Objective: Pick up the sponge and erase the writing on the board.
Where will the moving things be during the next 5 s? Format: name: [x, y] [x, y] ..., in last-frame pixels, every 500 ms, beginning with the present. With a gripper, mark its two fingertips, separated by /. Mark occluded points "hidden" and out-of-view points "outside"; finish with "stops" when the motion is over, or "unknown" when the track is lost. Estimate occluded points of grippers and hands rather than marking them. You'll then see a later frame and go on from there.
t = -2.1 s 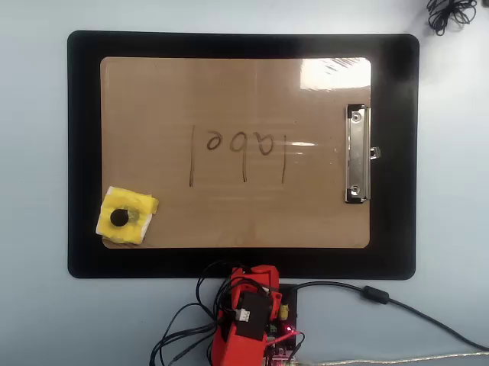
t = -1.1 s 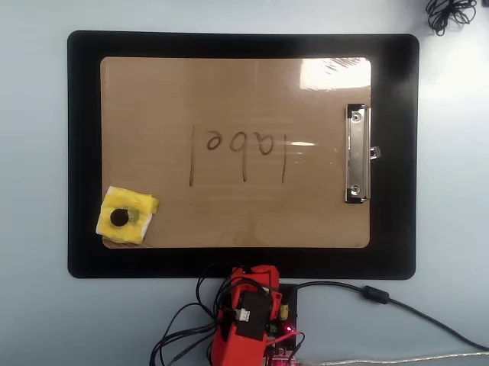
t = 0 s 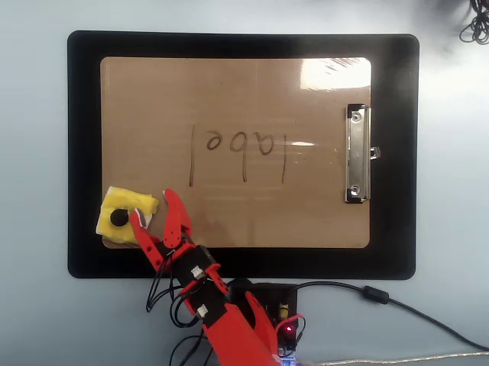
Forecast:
yellow sponge with black knob: [126, 216] [126, 216] [126, 216] [126, 216] [173, 192] [220, 168] [247, 161] [260, 166] [273, 170] [274, 186] [274, 173]
red robot gripper: [134, 210]/[167, 191] [86, 226]/[113, 201] [102, 221]/[125, 195] [103, 216]/[125, 191] [155, 188]/[177, 172] [206, 159]/[228, 153] [237, 150]/[258, 149] [255, 153]/[272, 153] [273, 156]/[287, 158] [275, 171]/[288, 174] [275, 157]/[288, 160]

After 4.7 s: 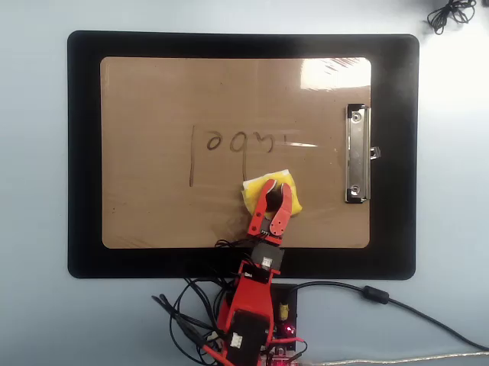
yellow sponge with black knob: [271, 196] [277, 158] [267, 147] [257, 136] [248, 125] [241, 157] [234, 169] [227, 173] [219, 180] [209, 189] [201, 195]
red robot gripper: [272, 180]/[285, 184] [277, 142]/[290, 145] [265, 130]/[279, 133] [254, 119]/[268, 120] [243, 108]/[257, 108] [235, 141]/[250, 141] [228, 154]/[242, 154] [220, 157]/[234, 156] [210, 165]/[224, 162] [199, 174]/[212, 170] [190, 181]/[204, 177]

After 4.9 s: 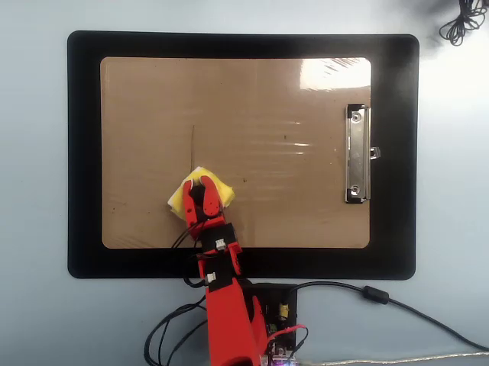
yellow sponge with black knob: [201, 195] [203, 196] [204, 197] [203, 198] [195, 199] [190, 161] [193, 138] [196, 120] [232, 173] [247, 199] [265, 180]
red robot gripper: [189, 181]/[203, 176] [191, 182]/[205, 178] [192, 184]/[206, 180] [190, 185]/[204, 180] [182, 185]/[195, 180] [176, 147]/[190, 142] [181, 124]/[195, 120] [183, 105]/[197, 101] [222, 158]/[236, 156] [239, 184]/[253, 184] [259, 164]/[274, 165]

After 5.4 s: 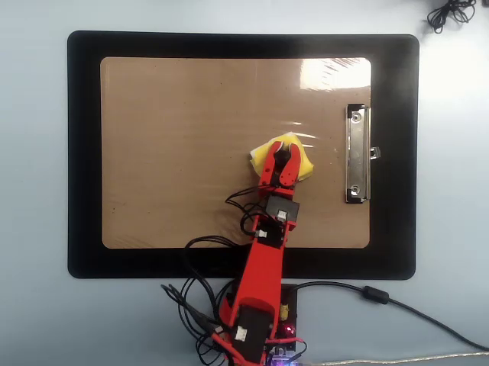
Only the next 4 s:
yellow sponge with black knob: [282, 159] [291, 145] [193, 178] [168, 195] [144, 212] [130, 222] stops
red robot gripper: [280, 142]/[293, 144] [288, 127]/[302, 130] [180, 165]/[194, 160] [143, 181]/[161, 170] [106, 198]/[129, 179] [127, 211]/[154, 194] [235, 219]/[264, 215] [228, 264]/[238, 264] [228, 264]/[238, 264]

